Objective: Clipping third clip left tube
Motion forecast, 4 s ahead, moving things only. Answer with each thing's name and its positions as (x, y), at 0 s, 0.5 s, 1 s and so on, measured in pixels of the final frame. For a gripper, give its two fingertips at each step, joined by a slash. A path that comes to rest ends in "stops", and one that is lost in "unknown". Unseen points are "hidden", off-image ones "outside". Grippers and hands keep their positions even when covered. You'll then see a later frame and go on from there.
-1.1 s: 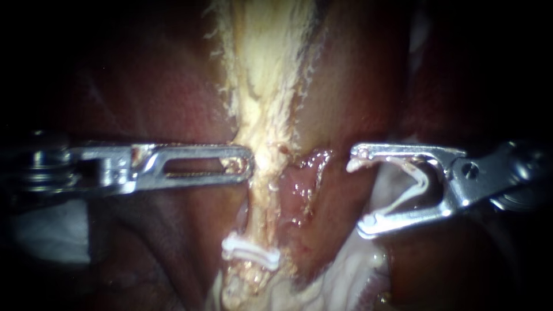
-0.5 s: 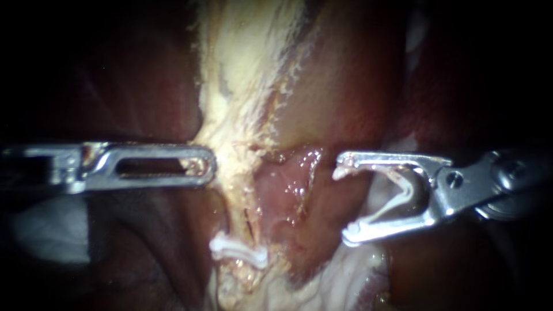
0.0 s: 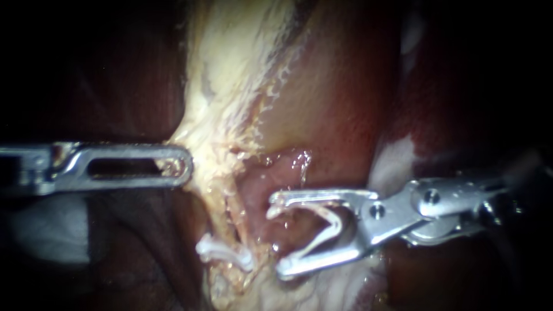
white surgical clip: (309, 229) (266, 232) (253, 233) (233, 241) (218, 252) (202, 270) (207, 248) (213, 226) (216, 213)
pair of white clips: (225, 252) (223, 253) (219, 254) (212, 256) (213, 258) (208, 269) (216, 262) (224, 256) (229, 252)
left gripper: (192, 168)/(189, 162) (191, 170)/(188, 165) (192, 173)/(190, 167) (193, 175)/(190, 170) (194, 175)/(191, 170) (195, 176)/(193, 171) stops
right gripper: (270, 200)/(280, 270) (232, 205)/(237, 269) (221, 205)/(226, 270) (205, 214)/(205, 279) (184, 232)/(194, 289) (166, 251)/(180, 305) (171, 235)/(180, 275) (177, 218)/(180, 245) (180, 208)/(180, 227)

